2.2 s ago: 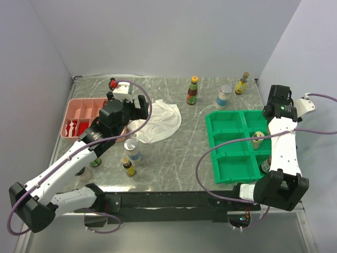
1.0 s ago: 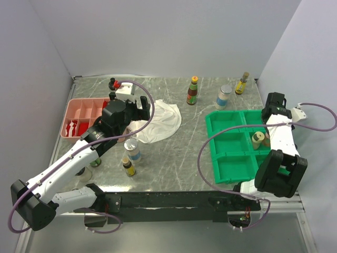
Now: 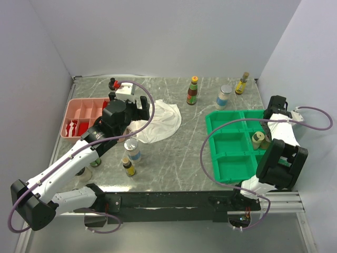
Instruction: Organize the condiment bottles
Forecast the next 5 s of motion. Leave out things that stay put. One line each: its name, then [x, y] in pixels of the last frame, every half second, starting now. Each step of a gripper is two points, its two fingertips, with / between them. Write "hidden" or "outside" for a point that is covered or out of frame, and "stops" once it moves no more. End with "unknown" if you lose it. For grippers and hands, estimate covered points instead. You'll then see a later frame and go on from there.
red sauce bottle with yellow cap: [193, 91] [193, 91] [193, 91] [193, 91] [193, 91] [193, 91] [192, 91] [192, 94] [198, 95] [223, 100] [248, 103]
robot's right gripper: [267, 130]/[273, 141] [265, 121]/[275, 137] [221, 108]/[238, 115] [205, 91]/[219, 93] [189, 82]/[202, 81] [189, 81]/[199, 80] [190, 79]/[196, 78] [189, 83]/[195, 82] [198, 81]/[205, 81] [227, 88]/[234, 90] [255, 87]/[263, 90]

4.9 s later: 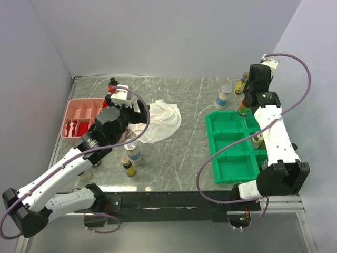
red sauce bottle with yellow cap: [247, 102] [256, 106] [264, 111] [265, 113] stops
robot's right gripper: [252, 88]/[259, 90] [271, 94]/[279, 97] [272, 98]/[279, 101] [268, 103]/[275, 106] [266, 98]/[279, 106] [253, 86]/[271, 95] [230, 80]/[248, 87] [234, 61]/[251, 68] [237, 73]/[248, 78] [240, 71]/[250, 76] [242, 71]/[250, 75]

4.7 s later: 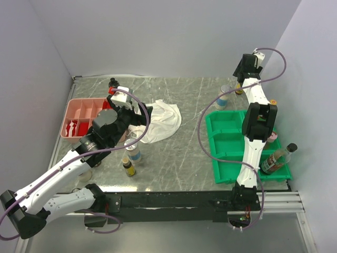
small yellow-label bottle: [242, 84] [242, 84] [242, 86] [243, 80] [241, 106] [242, 138] [245, 151] [247, 159] [248, 159] [244, 161] [239, 161]
robot's left gripper: [132, 102]/[152, 107] [132, 102]/[151, 106] [132, 102]/[151, 106] [129, 101]/[149, 105] [128, 101]/[149, 105] [129, 101]/[149, 105] [133, 103]/[153, 108] [138, 106]/[158, 112] stops
robot's right gripper: [240, 74]/[250, 79] [242, 71]/[250, 75] [244, 75]/[248, 77] [249, 52]/[255, 54] [240, 104]/[246, 106] [250, 127]/[256, 131] [253, 143]/[259, 147] [259, 150]/[263, 155] [261, 150]/[265, 156] [253, 153]/[257, 158] [247, 151]/[251, 156]

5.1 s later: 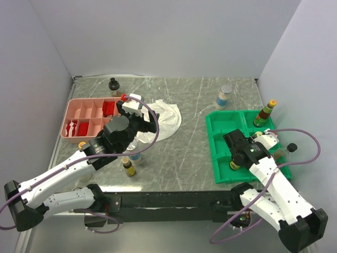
blue-label jar with gray lid: [223, 97] [223, 97] [223, 97] [223, 97] [223, 97] [223, 97] [223, 97] [223, 97] [224, 102] [230, 119] [237, 128]
robot's left gripper: [139, 108]/[158, 114] [138, 107]/[158, 113] [137, 108]/[157, 114] [137, 108]/[157, 114] [135, 107]/[155, 113] [130, 106]/[151, 111] [128, 105]/[149, 111] [126, 105]/[148, 109] stops
robot's right gripper: [246, 151]/[251, 156] [240, 147]/[249, 158] [237, 138]/[251, 151] [230, 124]/[248, 133] [233, 97]/[252, 104] [220, 90]/[237, 92] [218, 90]/[233, 91] [219, 90]/[231, 90] [222, 86]/[234, 89] [232, 110]/[245, 115] [239, 118]/[252, 124]

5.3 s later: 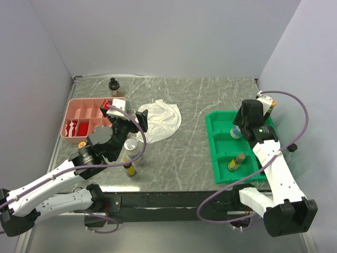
blue-label jar with gray lid: [240, 129] [240, 137] stops
blue-label jar with silver lid: [133, 151] [133, 151] [133, 151] [133, 151] [133, 151] [133, 151] [133, 151] [133, 151] [133, 150] [134, 149] [158, 137]
robot's left gripper: [125, 105]/[147, 109] [125, 105]/[147, 109] [125, 105]/[147, 109] [128, 105]/[149, 110] [131, 113]/[153, 117] [117, 135]/[137, 133] [111, 134]/[128, 136] [115, 139]/[131, 144] [113, 138]/[129, 144] stops
robot's right gripper: [241, 119]/[253, 125] [240, 127]/[253, 132] [238, 130]/[251, 136] [233, 126]/[250, 134] [225, 120]/[242, 127] [215, 123]/[231, 127] [167, 140]/[178, 131] [140, 149]/[145, 134] [127, 152]/[130, 135] [126, 148]/[128, 137] [146, 137]/[154, 128]

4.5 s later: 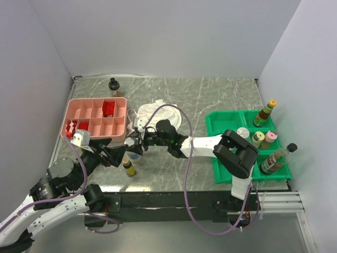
blue-label jar with silver lid: [133, 150] [157, 138] [191, 133] [217, 135] [223, 137] [225, 139] stops
robot's right gripper: [126, 148]/[128, 137] [146, 137]/[154, 128] [190, 120]/[203, 119] [221, 126]/[233, 128] [220, 126]/[233, 128] [222, 128]/[235, 130] [223, 130]/[236, 132] [217, 127]/[236, 129] [197, 125]/[214, 122] [154, 145]/[165, 134] [125, 166]/[131, 151]

